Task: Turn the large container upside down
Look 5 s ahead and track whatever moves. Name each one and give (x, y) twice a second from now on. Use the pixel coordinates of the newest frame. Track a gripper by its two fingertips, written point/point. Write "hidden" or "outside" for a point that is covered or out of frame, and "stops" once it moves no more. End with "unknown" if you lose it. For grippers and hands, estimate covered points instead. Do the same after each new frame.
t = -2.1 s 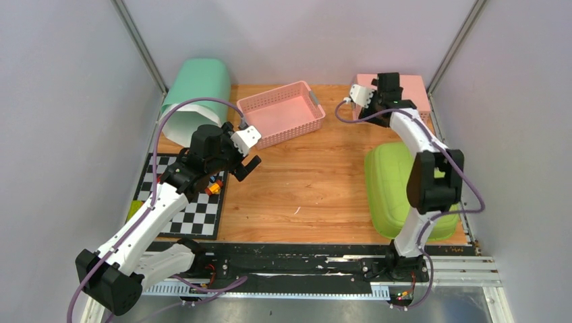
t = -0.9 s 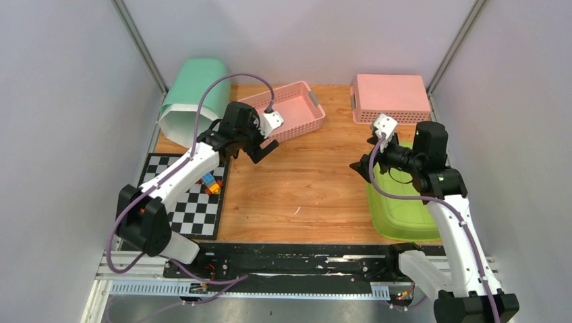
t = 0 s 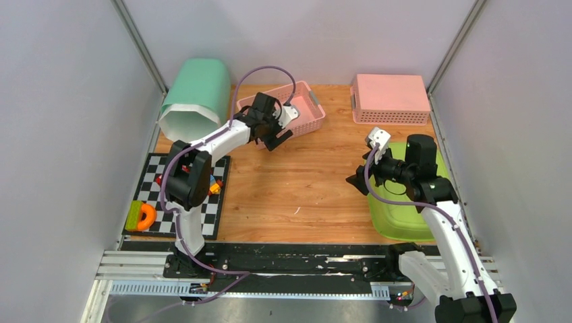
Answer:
pink perforated basket: (281, 114) (281, 114) (282, 116) (284, 118) (297, 130) (296, 147) (294, 164) (294, 177) (294, 182) stops
robot's left gripper: (265, 126)/(277, 143) (269, 130)/(277, 141) (275, 136)/(276, 138) (278, 140)/(278, 140) (284, 148)/(284, 148) (278, 162)/(278, 162) (272, 176)/(272, 176) (270, 187)/(270, 187) stops
robot's right gripper: (346, 178)/(362, 157) (347, 178)/(362, 157) (347, 178)/(363, 157) (347, 178)/(363, 157) (348, 178)/(364, 156) (361, 158)/(379, 131) (370, 155)/(383, 127) (357, 174)/(361, 147) (349, 183)/(350, 158) (346, 178)/(347, 159) (341, 178)/(341, 165)

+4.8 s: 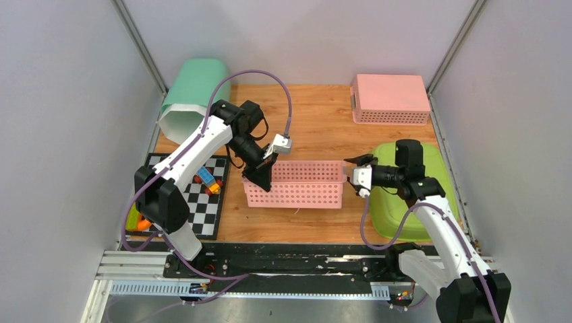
pink perforated basket: (294, 185) (294, 186) (294, 186) (293, 186) (294, 171) (293, 160) (292, 152) stops
robot's left gripper: (271, 190)/(271, 190) (271, 190)/(271, 190) (276, 179)/(272, 195) (263, 130)/(271, 160) (254, 123)/(268, 152) (252, 123)/(267, 152) (253, 125)/(267, 154) (254, 128)/(268, 156) (255, 130)/(268, 159) (255, 136)/(267, 164) (255, 151)/(266, 177)
robot's right gripper: (343, 176)/(343, 160) (339, 176)/(339, 170) (339, 175)/(339, 172) (338, 176)/(338, 173) (336, 165)/(337, 162) (333, 157)/(334, 154) (329, 152)/(330, 150) (324, 148)/(325, 146) (321, 149)/(322, 148) stops

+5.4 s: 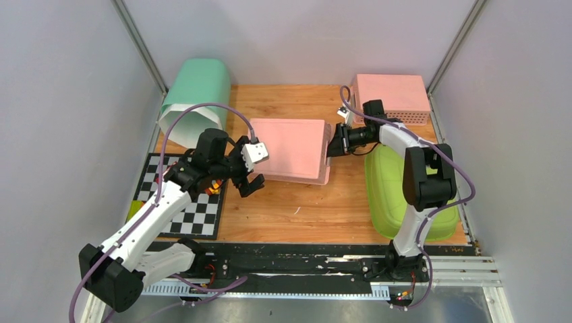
pink perforated basket: (289, 151) (286, 153) (283, 155) (282, 155) (282, 155) (282, 155) (282, 155) (284, 150) (287, 141) (296, 134) (303, 126)
robot's left gripper: (254, 159)/(265, 185) (254, 159)/(265, 184) (254, 160)/(265, 185) (255, 159)/(266, 184) (253, 157)/(265, 181) (246, 152)/(260, 177) (233, 145)/(249, 171) (232, 151)/(248, 176) stops
robot's right gripper: (323, 155)/(324, 155) (321, 155)/(324, 156) (324, 155)/(328, 156) (325, 156)/(329, 157) (319, 151)/(328, 145) (300, 167)/(307, 146) (284, 180)/(288, 157) (286, 174)/(291, 152) (294, 161)/(300, 140) (307, 154)/(312, 133) (317, 145)/(321, 125)

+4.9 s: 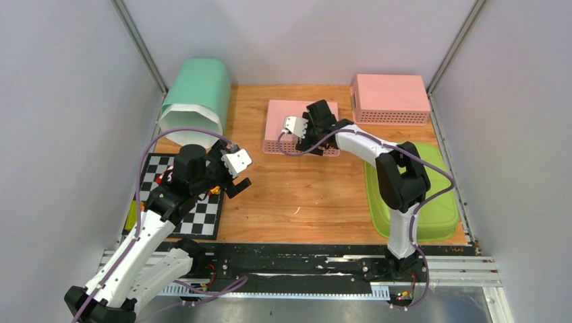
pink perforated basket: (301, 128) (309, 120) (311, 115) (313, 110) (314, 105) (314, 102) stops
robot's left gripper: (233, 153)/(249, 178) (234, 153)/(249, 178) (234, 153)/(249, 178) (234, 153)/(249, 178) (234, 153)/(250, 178) (234, 153)/(250, 178) (234, 153)/(250, 178) (234, 153)/(250, 178) (235, 153)/(250, 178) (234, 151)/(251, 174) (201, 121)/(226, 135)
robot's right gripper: (314, 148)/(318, 127) (324, 139)/(329, 119) (325, 133)/(330, 113) (327, 128)/(332, 108) (328, 124)/(335, 104) (327, 121)/(335, 102) (328, 121)/(336, 102) (328, 120)/(336, 101) (329, 117)/(339, 96) (333, 126)/(348, 105) (327, 148)/(341, 124)

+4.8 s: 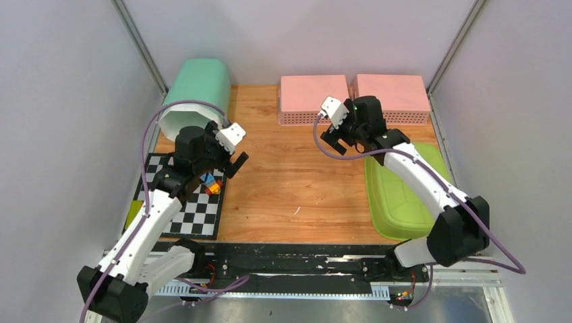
large mint green bin: (197, 102) (197, 102) (197, 102) (197, 102) (197, 102) (198, 100) (202, 98) (210, 98) (210, 93) stops
robot's left gripper: (223, 138)/(243, 158) (187, 118)/(213, 127) (172, 109)/(199, 120) (176, 102)/(194, 122) (177, 99)/(189, 117) (178, 99)/(182, 103) (177, 92)/(177, 93) (181, 91)/(181, 91) (177, 92)/(178, 92) (178, 97)/(179, 97) (172, 90)/(178, 88)
robot's right gripper: (332, 141)/(347, 119) (323, 161)/(335, 137) (323, 167)/(334, 143) (323, 169)/(334, 145) stops

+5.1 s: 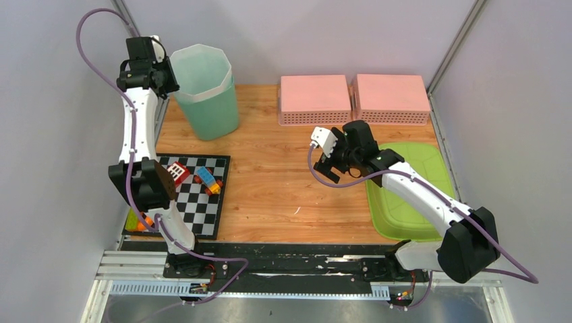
large mint green bin: (206, 92) (205, 93) (211, 95) (222, 98) (232, 100) (235, 101) (237, 102) (245, 106) (249, 110) (256, 118) (267, 127)
robot's left gripper: (171, 88)/(177, 86) (167, 83)/(173, 82) (175, 81)/(175, 81) (188, 80)/(188, 80) (200, 78)/(200, 78) (205, 79)/(205, 79) (208, 80)/(208, 80) (210, 81)/(210, 81) (219, 87)/(219, 87) (224, 94)/(224, 94) (244, 105)/(244, 105)
robot's right gripper: (323, 171)/(333, 148) (323, 172)/(333, 149) (322, 173)/(333, 149) (322, 173)/(333, 149) (322, 173)/(333, 149) (322, 173)/(333, 149) (322, 173)/(333, 149) (322, 173)/(333, 150) (322, 173)/(333, 150) (323, 172)/(333, 149) (321, 148)/(335, 122)

